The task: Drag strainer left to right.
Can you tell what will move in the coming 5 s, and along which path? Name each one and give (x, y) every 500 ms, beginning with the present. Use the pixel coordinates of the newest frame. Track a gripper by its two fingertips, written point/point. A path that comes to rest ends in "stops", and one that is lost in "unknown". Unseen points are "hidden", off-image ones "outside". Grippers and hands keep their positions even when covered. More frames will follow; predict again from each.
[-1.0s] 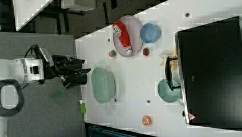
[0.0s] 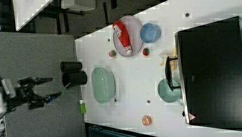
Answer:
green oval strainer: (103, 85) (103, 85) (103, 85) (103, 85) (103, 85) (105, 84) (110, 83) (119, 84) (126, 83) (134, 81) (140, 79)
black robot gripper: (53, 79)/(61, 93) (70, 79)/(76, 93) (87, 78)/(90, 93) (95, 79)/(98, 94) (104, 79)/(106, 94) (108, 77)/(110, 93) (112, 75)/(114, 91) (122, 75)/(124, 92) (132, 73)/(133, 90) (142, 71)/(142, 88) (151, 69)/(151, 87)

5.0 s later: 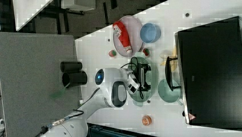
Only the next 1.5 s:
black robot gripper: (150, 69)/(150, 87) (152, 68)/(152, 86) (136, 65)/(141, 81) (90, 67)/(93, 86)

